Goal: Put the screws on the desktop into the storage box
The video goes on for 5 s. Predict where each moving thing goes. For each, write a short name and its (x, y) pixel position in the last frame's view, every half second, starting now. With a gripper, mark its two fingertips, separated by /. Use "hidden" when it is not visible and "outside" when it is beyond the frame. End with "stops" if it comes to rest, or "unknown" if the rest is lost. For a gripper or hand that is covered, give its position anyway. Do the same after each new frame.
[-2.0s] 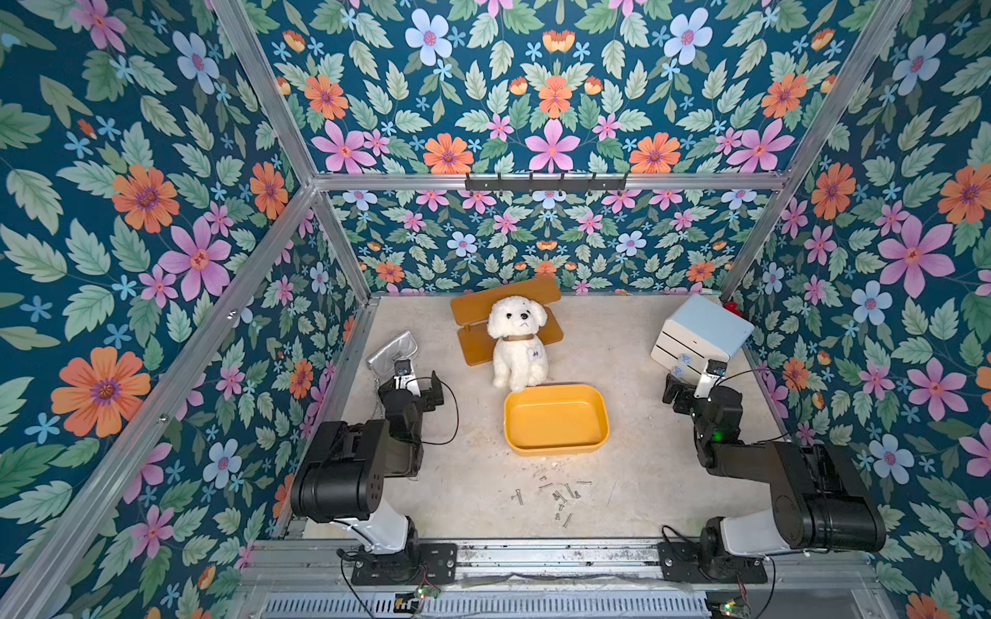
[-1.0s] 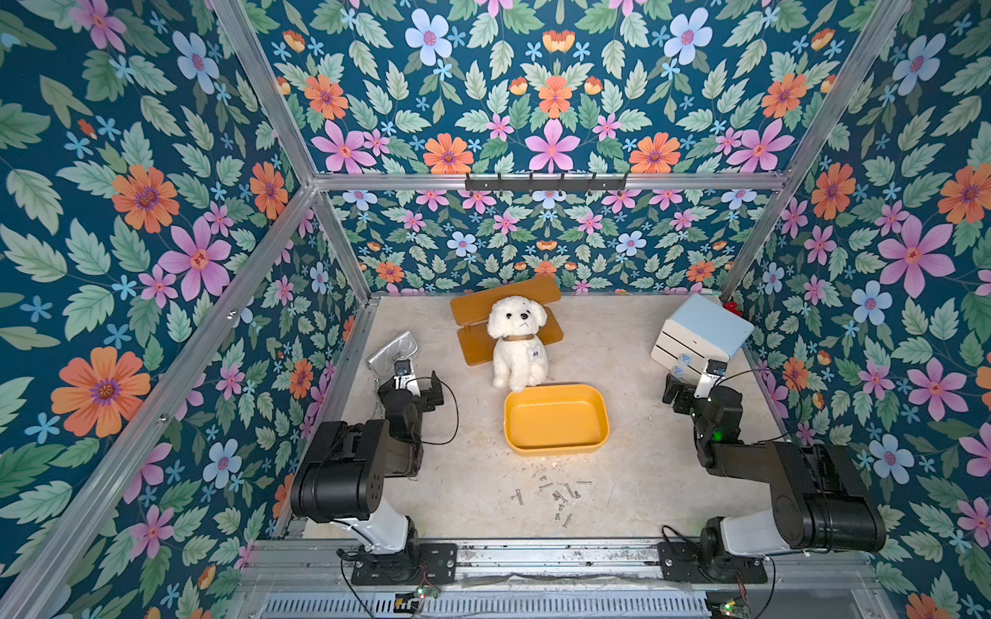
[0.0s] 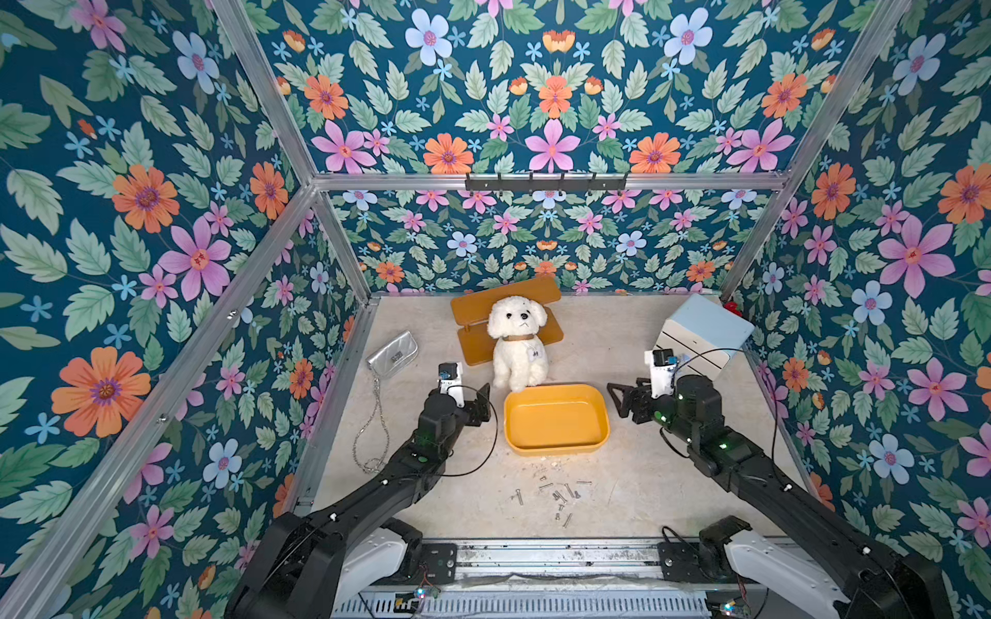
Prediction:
left gripper: (440, 385)/(488, 384) (469, 417)/(510, 422) (481, 428)/(521, 435) (482, 430)/(520, 436) (485, 430)/(525, 436) (483, 438)/(522, 444) stops
right gripper: (607, 385)/(643, 381) (582, 439)/(609, 428) (575, 469)/(599, 455) (579, 480)/(603, 465) (581, 498)/(605, 480) (582, 472)/(607, 463) (565, 494)/(585, 480) (568, 522)/(574, 508) (570, 527)/(574, 514) stops

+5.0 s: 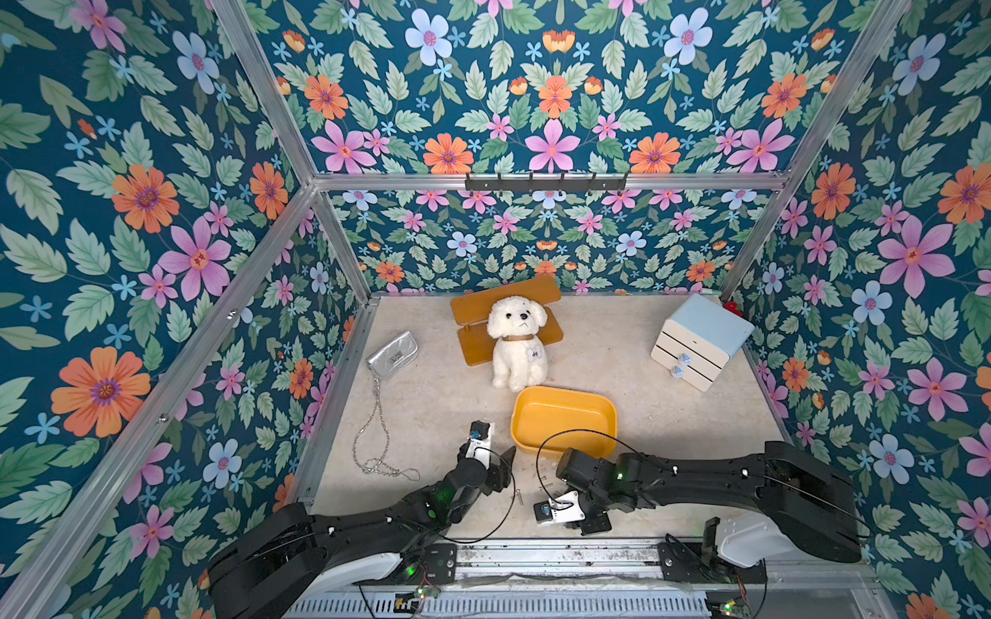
left gripper: (475, 439)/(516, 446) (475, 439)/(516, 446) (476, 440)/(516, 446) (477, 441)/(517, 447) (477, 441)/(517, 447) (489, 449)/(525, 457) (469, 430)/(509, 433) (452, 422)/(496, 420) stops
right gripper: (565, 526)/(570, 517) (565, 523)/(569, 517) (567, 520)/(570, 515) (570, 517)/(573, 512) (571, 453)/(574, 449) (554, 433)/(559, 429) (542, 433)/(551, 426) (529, 470)/(539, 461) (513, 500)/(522, 492) (515, 492)/(520, 486) (515, 482)/(520, 477)

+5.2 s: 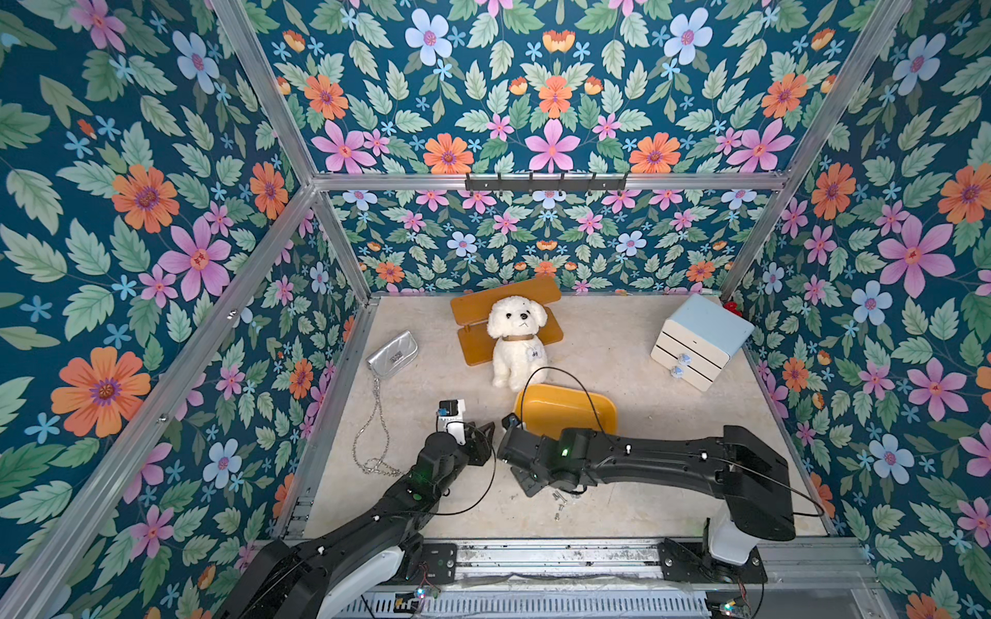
left gripper: (451, 424)/(495, 422) (475, 434)/(513, 445) (498, 456)/(532, 471) (520, 478)/(552, 496) (518, 481)/(552, 494) (494, 464)/(531, 472) (489, 459)/(526, 467) stops
right gripper: (516, 478)/(520, 474) (555, 421)/(560, 416) (563, 423)/(568, 417) (570, 424)/(576, 418) (563, 447)/(571, 439) (553, 489)/(560, 482) (551, 506)/(560, 499) (551, 518)/(561, 511) stops

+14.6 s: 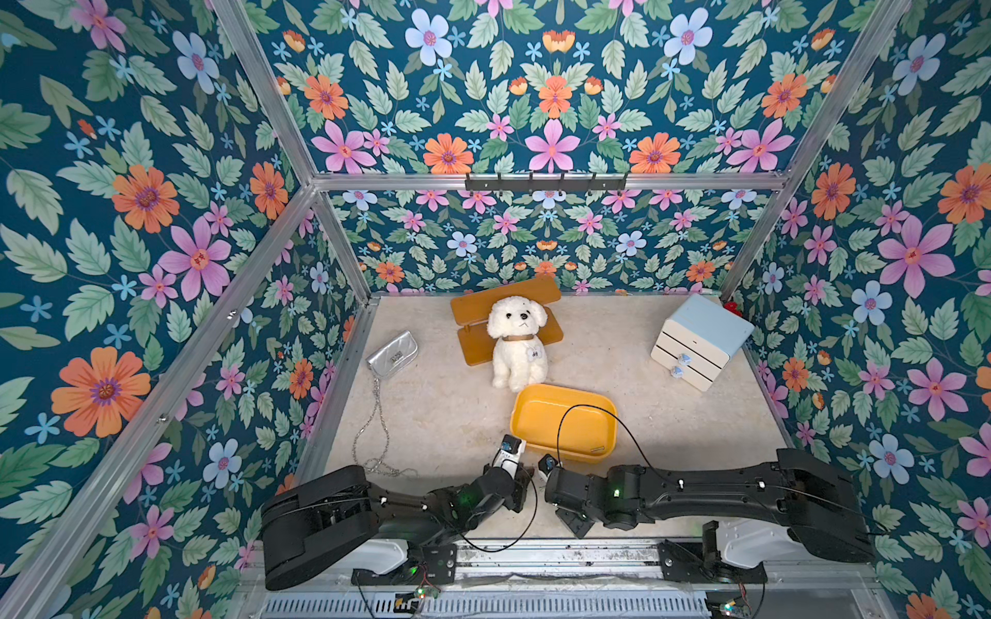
right gripper: (561, 514)/(567, 508) (557, 520)/(563, 514) (556, 523)/(562, 517) (555, 522)/(560, 517) (556, 502)/(561, 497) (559, 468)/(564, 464) (562, 435)/(567, 430) (561, 484)/(568, 478) (558, 489)/(565, 483) stops

